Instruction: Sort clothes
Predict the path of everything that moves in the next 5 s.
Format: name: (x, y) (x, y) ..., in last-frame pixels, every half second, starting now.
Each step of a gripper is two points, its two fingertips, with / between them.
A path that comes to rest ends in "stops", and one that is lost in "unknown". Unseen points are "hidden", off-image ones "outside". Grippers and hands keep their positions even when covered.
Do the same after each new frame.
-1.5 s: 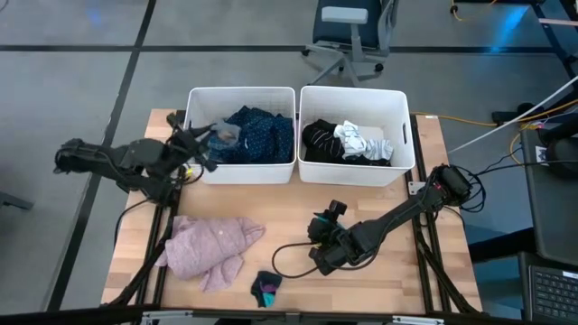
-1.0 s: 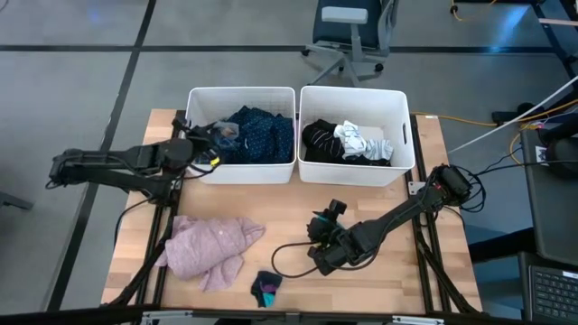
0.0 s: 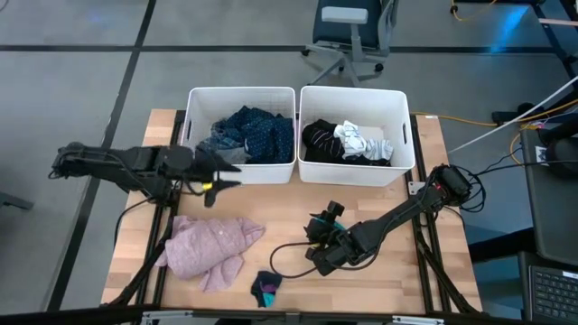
teal sock: (329, 227) (327, 226) (326, 225) (310, 226) (295, 227) (291, 225) (292, 226) (282, 226) (265, 197) (247, 161) (228, 125)
robot's left gripper: (241, 170)/(241, 181) (248, 194)/(246, 205) (252, 197)/(251, 208) (264, 205)/(263, 216) (278, 215)/(276, 226) (286, 222)/(284, 233) (285, 228)/(285, 228) (280, 222)/(280, 222) (267, 197)/(267, 197) (233, 133)/(233, 133) (223, 115)/(228, 119)
robot's right gripper: (305, 227)/(311, 215) (326, 242)/(332, 231) (330, 238)/(334, 230) (312, 229)/(312, 228) (300, 229)/(300, 229) (298, 227)/(298, 226) (296, 231)/(297, 229) (297, 244)/(302, 229) stops

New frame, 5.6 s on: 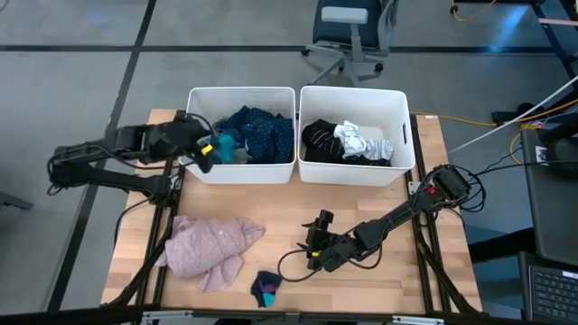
teal sock: (223, 147) (212, 159) stops
dark sock with purple and teal patches: (266, 288) (266, 288) (266, 288) (266, 288) (266, 288) (266, 288) (264, 273) (255, 226) (238, 162) (231, 135) (232, 136)
robot's left gripper: (214, 132)/(221, 142) (220, 155)/(223, 165) (245, 217)/(241, 230) (260, 248)/(256, 261) (263, 265)/(258, 277) (265, 271)/(264, 272) (264, 265)/(264, 265) (259, 222)/(259, 223) (237, 153)/(237, 153) (225, 120)/(226, 121) (224, 126)/(226, 128)

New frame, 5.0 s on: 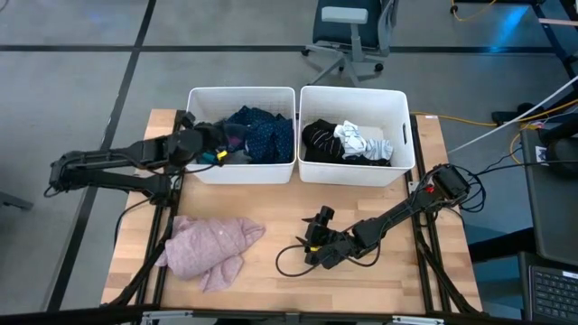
pink shirt: (210, 249) (210, 249) (210, 249) (210, 249) (210, 249) (211, 246) (215, 239) (228, 232) (239, 215) (232, 177) (216, 128)
robot's left gripper: (224, 126)/(226, 128) (224, 120)/(232, 131) (238, 178)/(238, 192) (237, 231)/(234, 244) (218, 241)/(218, 254) (224, 245)/(224, 257) (227, 246)/(227, 247) (236, 235)/(236, 235) (241, 221)/(241, 221) (238, 202)/(238, 202) (209, 131)/(210, 132)

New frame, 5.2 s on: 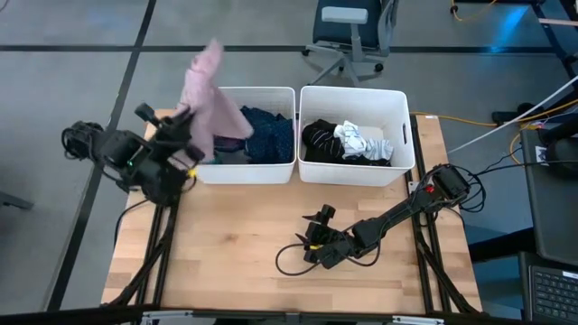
pink shirt: (210, 108) (217, 107) (224, 110) (229, 123) (227, 126) (225, 129) stops
robot's left gripper: (195, 110)/(196, 110) (215, 117)/(216, 118) (231, 100)/(231, 101) (238, 131)/(238, 132) (234, 132)/(234, 136) (232, 114)/(236, 127) (226, 139)/(227, 153) (233, 177)/(231, 187) (242, 182)/(241, 188) (238, 188)/(238, 191) (226, 204)/(224, 208)
robot's right gripper: (297, 233)/(303, 217) (295, 227)/(302, 212) (295, 230)/(302, 214) (295, 230)/(302, 215) (295, 230)/(302, 214) (295, 232)/(302, 216) (293, 238)/(298, 222) (293, 238)/(298, 222) (307, 226)/(307, 221) (328, 209)/(328, 207) (349, 209)/(348, 207)

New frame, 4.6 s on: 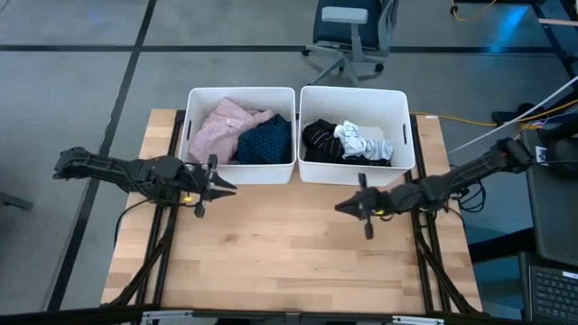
robot's left gripper: (238, 189)/(237, 193) (223, 208)/(221, 212) (229, 214)/(227, 217) (231, 211)/(230, 214) (233, 206)/(232, 209) (235, 200)/(234, 203) (236, 194)/(235, 197) (235, 189)/(234, 193) (227, 192)/(227, 196) stops
robot's right gripper: (334, 209)/(334, 207) (349, 209)/(349, 207) (351, 212)/(350, 210) (353, 217)/(353, 216) (361, 211)/(360, 209) (367, 203)/(367, 201) stops

